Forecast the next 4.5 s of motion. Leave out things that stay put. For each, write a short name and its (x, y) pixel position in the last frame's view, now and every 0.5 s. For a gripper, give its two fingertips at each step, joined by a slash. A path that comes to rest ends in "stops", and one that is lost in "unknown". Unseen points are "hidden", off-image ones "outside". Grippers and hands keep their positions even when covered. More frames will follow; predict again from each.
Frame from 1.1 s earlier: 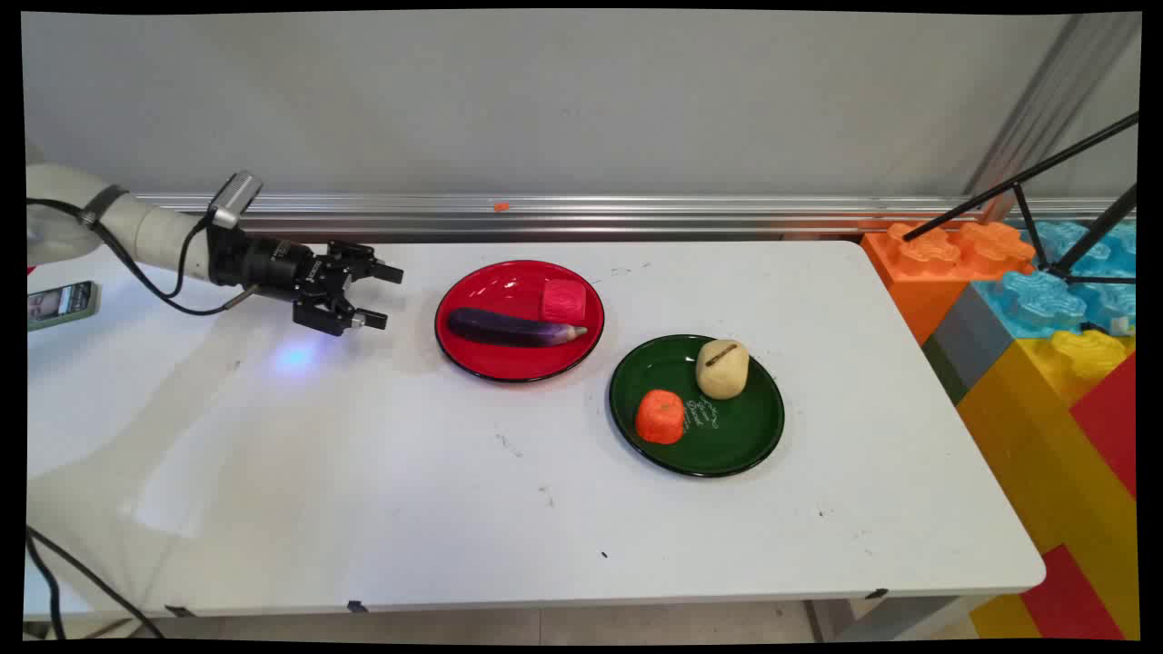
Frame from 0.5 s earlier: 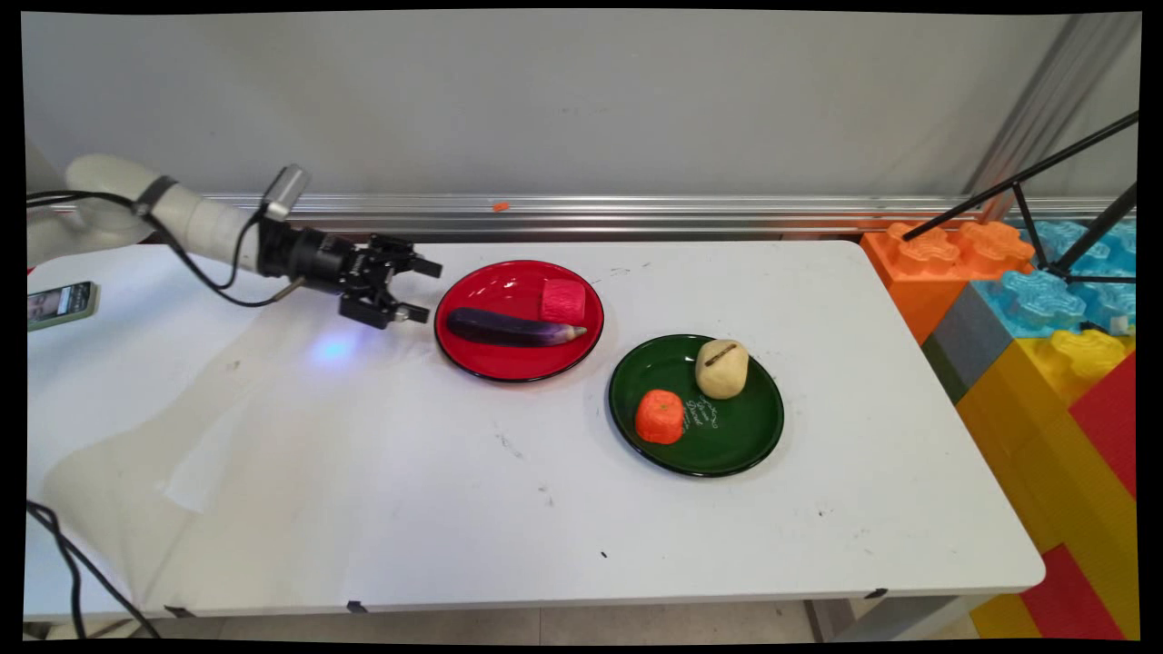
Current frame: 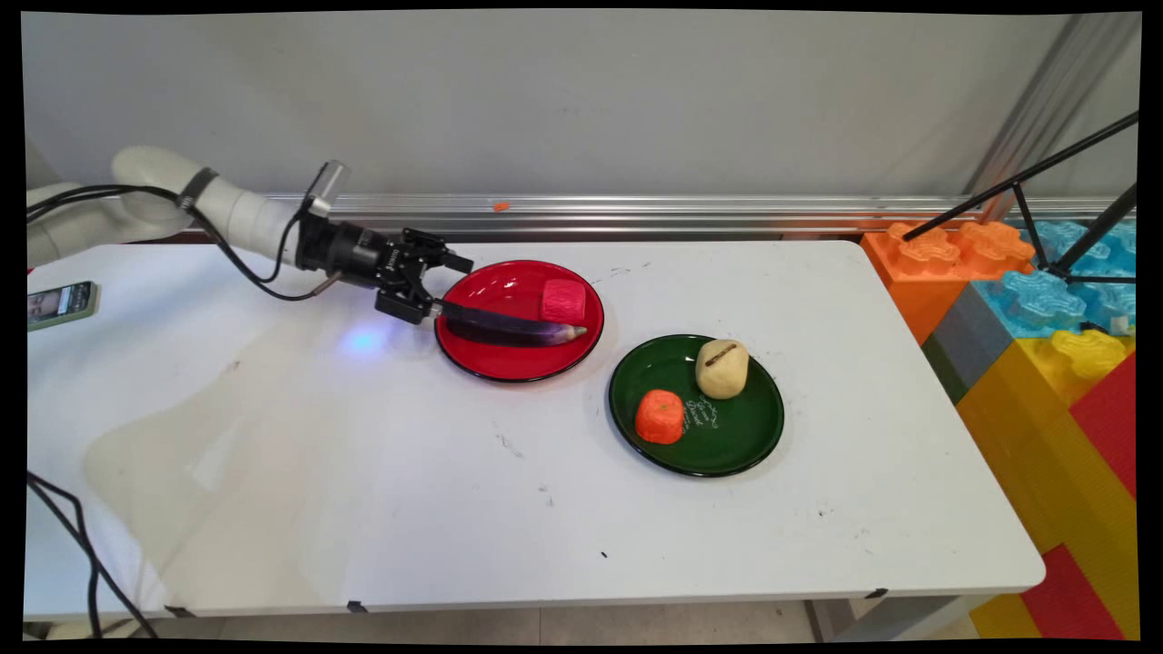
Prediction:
purple eggplant: (516, 329) (516, 329) (516, 329) (516, 329) (516, 329) (520, 324) (523, 322) (526, 318) (520, 337) (508, 369)
black robot gripper: (472, 267)/(458, 312) (484, 276)/(470, 323) (495, 286)/(479, 335) (498, 294)/(483, 342) (500, 298)/(485, 347) (495, 305)/(487, 332) (499, 302)/(492, 327) (501, 299)/(494, 326) (494, 317)/(486, 344) (481, 346)/(472, 376)

